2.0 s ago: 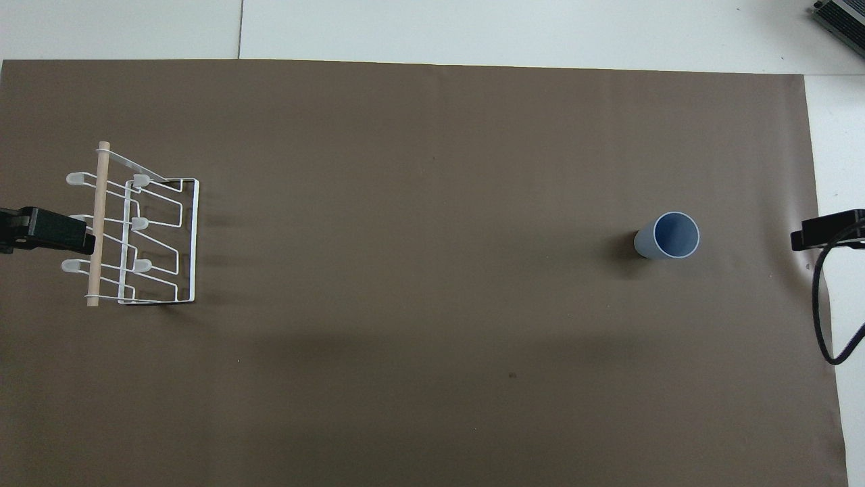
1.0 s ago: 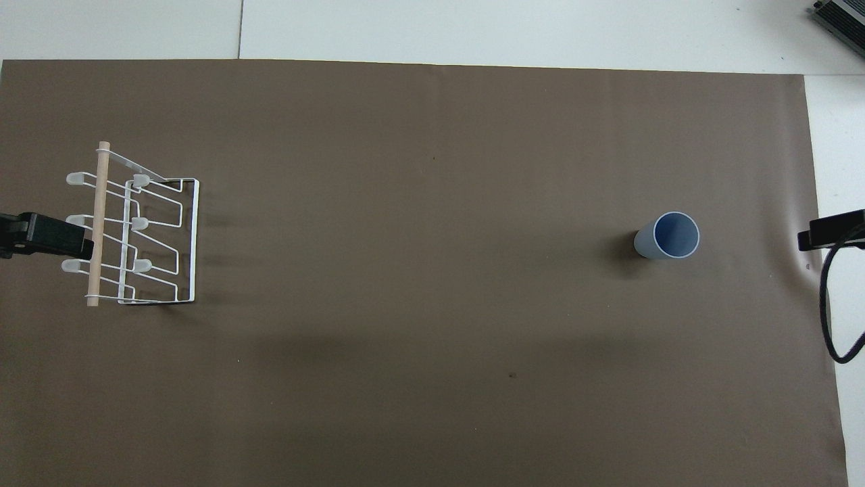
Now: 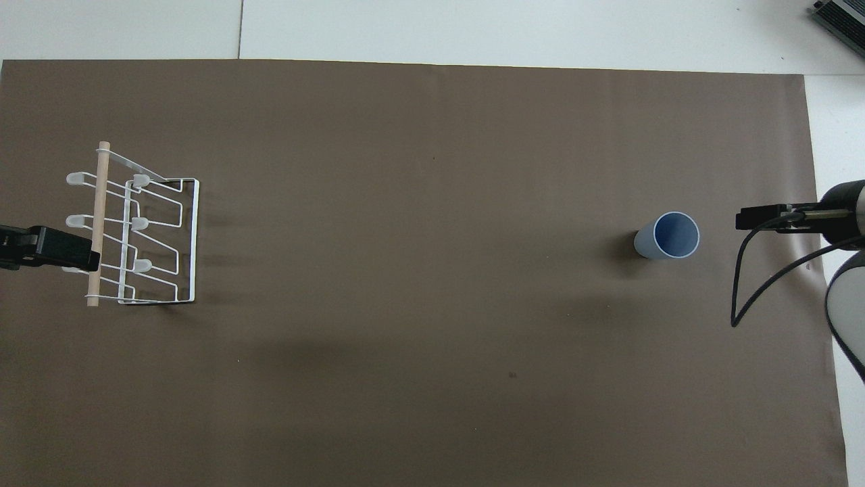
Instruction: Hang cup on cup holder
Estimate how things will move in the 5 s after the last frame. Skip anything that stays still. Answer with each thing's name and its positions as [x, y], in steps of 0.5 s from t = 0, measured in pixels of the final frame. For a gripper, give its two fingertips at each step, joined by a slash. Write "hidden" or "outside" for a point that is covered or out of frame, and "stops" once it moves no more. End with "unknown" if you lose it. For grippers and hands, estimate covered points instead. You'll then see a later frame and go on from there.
blue plastic cup: [668, 237] [668, 237] [668, 237] [668, 237] [668, 237] [668, 238] [669, 242] [661, 232] [596, 221] [515, 208] [446, 188]
robot's left gripper: [89, 261]/[15, 261] [90, 261]/[15, 260] [91, 262]/[16, 262] [93, 266]/[19, 265] [95, 268]/[22, 267] [96, 268]/[23, 267] [97, 267]/[24, 266] [114, 266]/[43, 267] [160, 246]/[94, 276] [202, 211]/[162, 273] [210, 165]/[208, 244]
robot's right gripper: [804, 222]/[740, 221] [753, 229]/[697, 228] [728, 227]/[676, 226] [720, 240]/[669, 238] [720, 245]/[670, 244] [709, 248]/[674, 245] [689, 245]/[686, 244] [683, 233]/[680, 233] [619, 219]/[616, 219] [533, 211]/[532, 211] [466, 193]/[465, 193]

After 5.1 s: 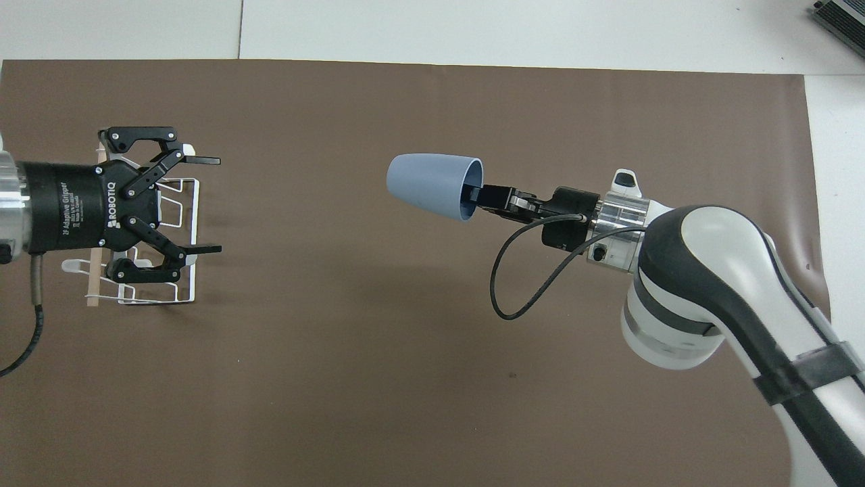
blue plastic cup: [435, 184] [380, 184] [326, 194] [326, 193] [326, 193] [326, 191] [326, 188] [327, 187] [329, 187] [328, 190] [313, 197]
robot's left gripper: [214, 163]/[215, 242] [281, 155]/[283, 234] [302, 155]/[301, 230] [311, 155]/[306, 231] [311, 156]/[303, 230] [314, 152]/[305, 225] [311, 141]/[305, 216] [320, 139]/[314, 213] [323, 148]/[317, 205] [324, 151]/[317, 208] [312, 156]/[302, 211]
robot's right gripper: [455, 192]/[454, 192] [391, 195]/[389, 194] [352, 205]/[350, 204] [352, 204]/[350, 203] [352, 204]/[350, 203] [353, 202]/[351, 201] [353, 200]/[351, 199] [354, 198]/[352, 197] [355, 197]/[353, 196] [359, 200]/[349, 194] [381, 206]/[350, 190]

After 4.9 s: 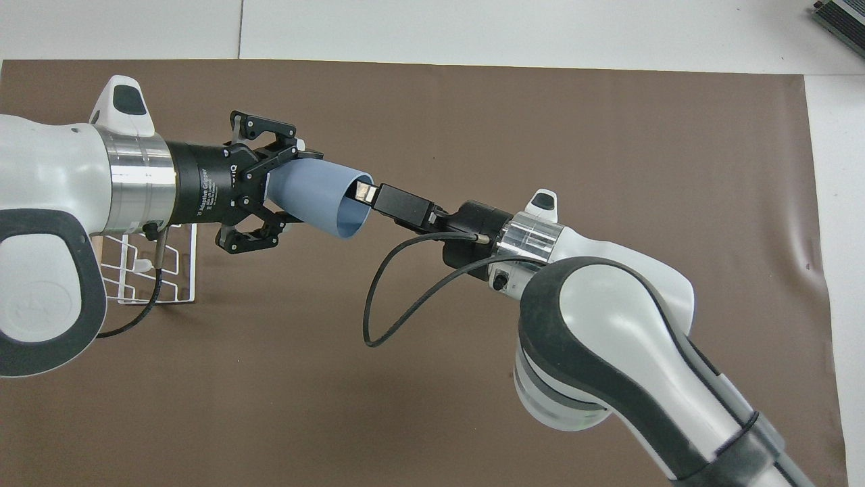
blue plastic cup: [320, 195] [273, 205] [182, 189] [132, 169] [118, 162] [122, 168] [127, 172] [132, 177] [145, 185] [165, 195] [165, 195]
robot's left gripper: [315, 156]/[306, 211] [264, 167]/[244, 215] [184, 153]/[157, 198] [107, 130]/[74, 170] [100, 120]/[66, 157] [106, 128]/[72, 163] [111, 132]/[76, 166] [115, 137]/[79, 169] [122, 141]/[84, 173] [121, 130]/[72, 170] [133, 126]/[83, 168]
robot's right gripper: [379, 205]/[350, 189] [418, 179]/[374, 181] [543, 151]/[492, 181] [654, 188]/[588, 204] [736, 209]/[666, 215] [762, 213]/[691, 212] [766, 231]/[700, 226] [776, 231]/[707, 226] [798, 241]/[727, 235] stops

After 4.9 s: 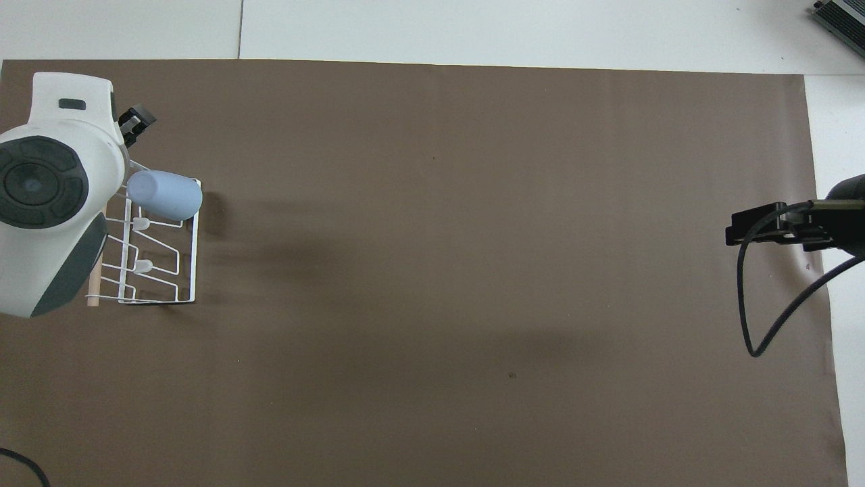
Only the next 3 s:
robot's left gripper: [131, 126]/[81, 167] [121, 147]/[63, 185] [106, 187]/[38, 210] [68, 217]/outside [31, 229]/outside [91, 243]/[18, 239] [104, 238]/[27, 236]

